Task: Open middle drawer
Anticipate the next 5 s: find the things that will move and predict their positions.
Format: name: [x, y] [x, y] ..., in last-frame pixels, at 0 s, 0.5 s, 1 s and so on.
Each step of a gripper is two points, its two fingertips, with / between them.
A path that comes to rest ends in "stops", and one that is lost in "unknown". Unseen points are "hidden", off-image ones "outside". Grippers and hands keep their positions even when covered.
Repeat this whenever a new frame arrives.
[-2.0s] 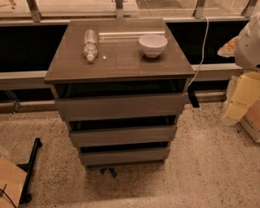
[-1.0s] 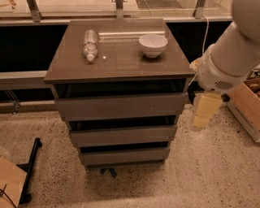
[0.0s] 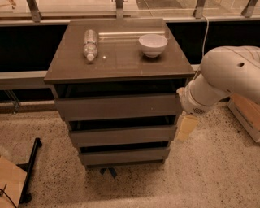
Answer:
robot gripper with yellow fingers: [177, 91]/[179, 141] [173, 95]/[175, 144] [169, 102]/[170, 149] [166, 110]/[165, 155] [164, 117]/[162, 157] [163, 121]/[160, 157] [162, 122]/[158, 157] [164, 122]/[157, 154] [163, 121]/[155, 151] [162, 122]/[154, 147] [161, 122]/[152, 141]

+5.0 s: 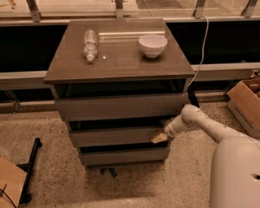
grey middle drawer: [123, 133] [123, 134] [123, 135] [123, 135] [123, 135] [123, 136] [123, 136] [123, 137] [123, 138] [123, 139] [123, 141]
robot gripper with yellow fingers: [161, 122]/[152, 141] [160, 124]/[154, 135] [159, 125]/[155, 134] [159, 125]/[155, 134] [158, 125]/[154, 134] [158, 124]/[153, 144] [160, 125]/[152, 152] [160, 126]/[152, 151] [159, 128]/[152, 147] [158, 133]/[154, 142] [157, 135]/[154, 145]

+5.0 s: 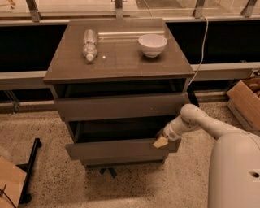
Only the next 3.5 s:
grey middle drawer: [123, 141] [123, 142] [123, 143] [124, 144] [124, 144] [124, 147] [124, 149] [123, 152]
robot gripper with yellow fingers: [157, 135]/[154, 145] [157, 136]/[154, 149] [157, 138]/[153, 153] [159, 139]/[155, 158] [164, 139]/[160, 167] [164, 144]/[162, 170] [165, 147]/[164, 173] [167, 155]/[169, 182]

